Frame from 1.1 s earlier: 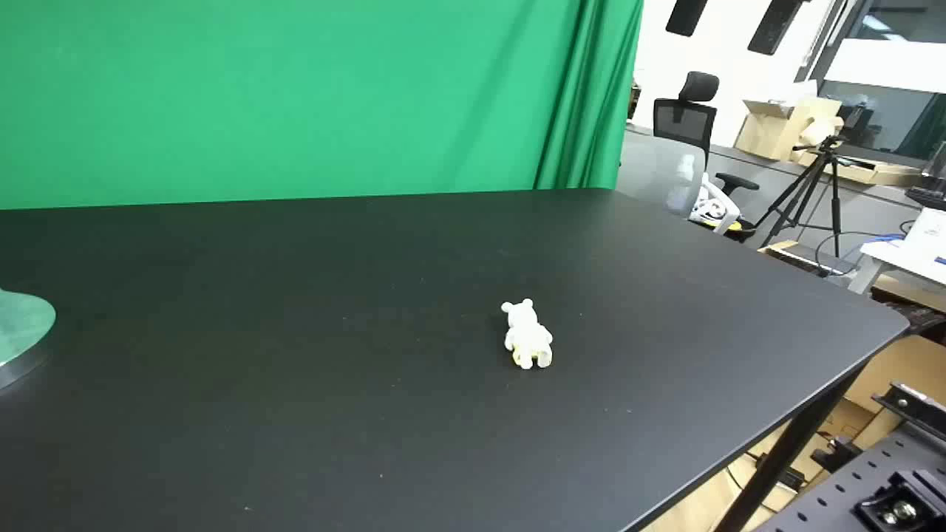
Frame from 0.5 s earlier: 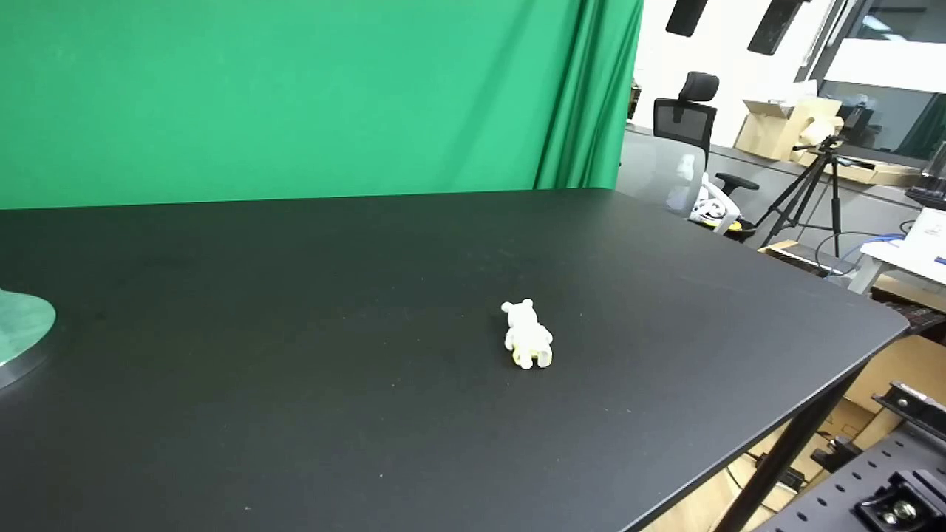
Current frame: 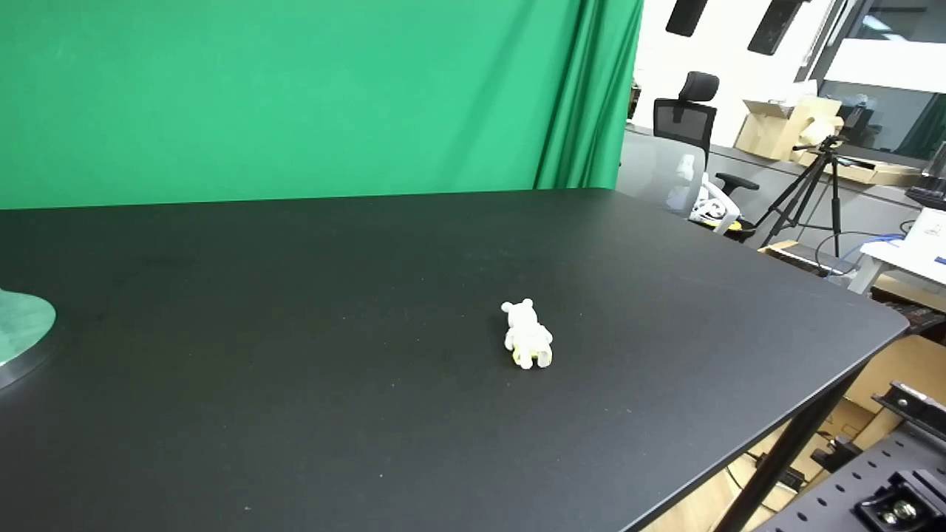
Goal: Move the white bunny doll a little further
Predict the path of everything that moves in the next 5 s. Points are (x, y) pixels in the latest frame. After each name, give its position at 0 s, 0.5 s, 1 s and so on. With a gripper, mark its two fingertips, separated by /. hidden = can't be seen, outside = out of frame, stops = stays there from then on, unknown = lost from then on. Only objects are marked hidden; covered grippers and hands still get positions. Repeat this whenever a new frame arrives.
white bunny doll: (526, 332) (526, 332) (526, 332) (526, 332) (526, 332) (526, 332) (530, 332) (534, 330) (530, 302) (514, 282) (500, 276)
black two-finger gripper: (678, 33)/(760, 52) (637, 68)/(714, 81) (577, 168)/(649, 166) (532, 253)/(604, 243) (516, 302)/(587, 290) (519, 333)/(591, 321) (518, 346)/(577, 334) (518, 355)/(561, 343) (520, 325)/(556, 312) (510, 304)/(540, 290) (500, 298)/(525, 282)

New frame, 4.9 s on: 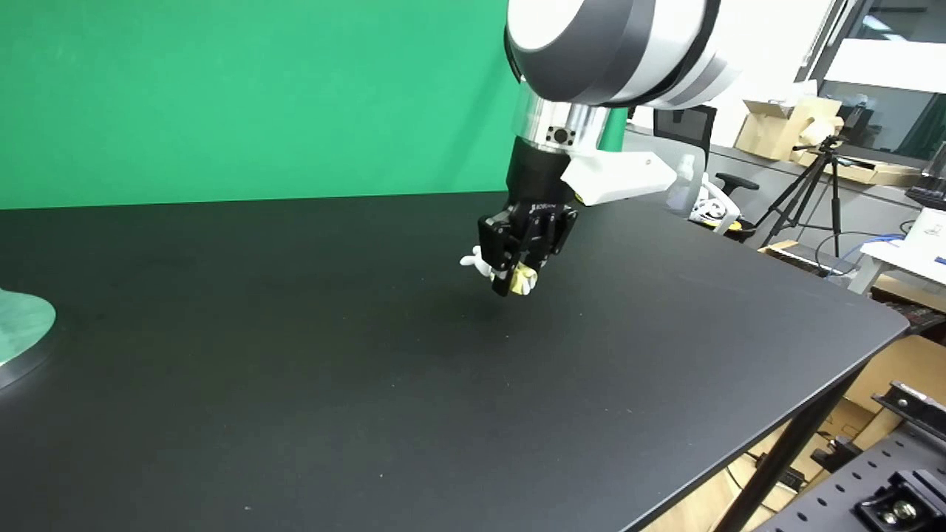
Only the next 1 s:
white bunny doll: (500, 272) (500, 286) (503, 293)
black two-finger gripper: (500, 294)/(525, 278) (501, 307)/(525, 291) (495, 309)/(535, 294)

